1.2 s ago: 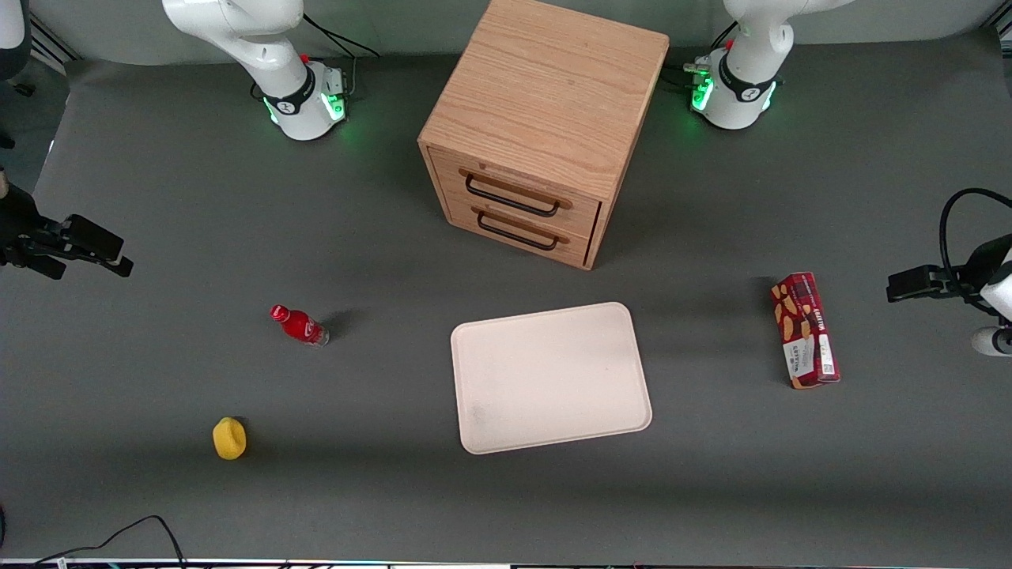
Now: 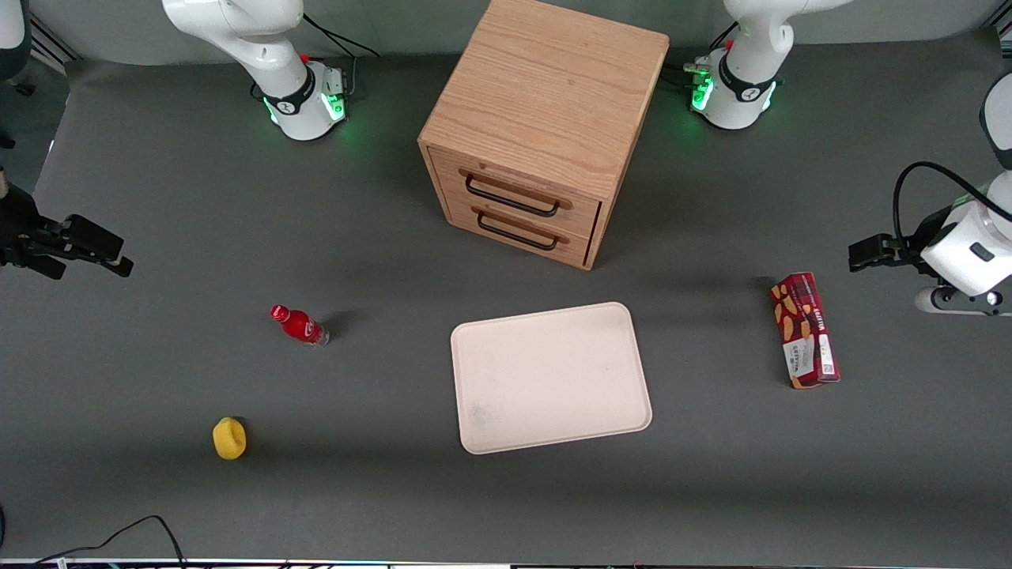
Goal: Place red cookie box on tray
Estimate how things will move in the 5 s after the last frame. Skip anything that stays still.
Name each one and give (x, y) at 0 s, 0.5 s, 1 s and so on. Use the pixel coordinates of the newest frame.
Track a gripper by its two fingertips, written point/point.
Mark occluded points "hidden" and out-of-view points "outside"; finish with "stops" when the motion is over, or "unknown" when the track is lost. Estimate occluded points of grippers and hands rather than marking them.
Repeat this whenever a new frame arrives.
red cookie box: (805, 330) (805, 330) (805, 330) (796, 336) (773, 351) (681, 360) (631, 362) stops
gripper: (854, 266)/(917, 268) (837, 309)/(895, 311) (799, 353)/(846, 353) (803, 347)/(824, 346) (792, 365)/(797, 365) (688, 380)/(691, 379) (632, 376)/(636, 375) (626, 383)/(648, 380) (648, 379)/(697, 366) (787, 354)/(845, 345) (839, 293)/(901, 284)

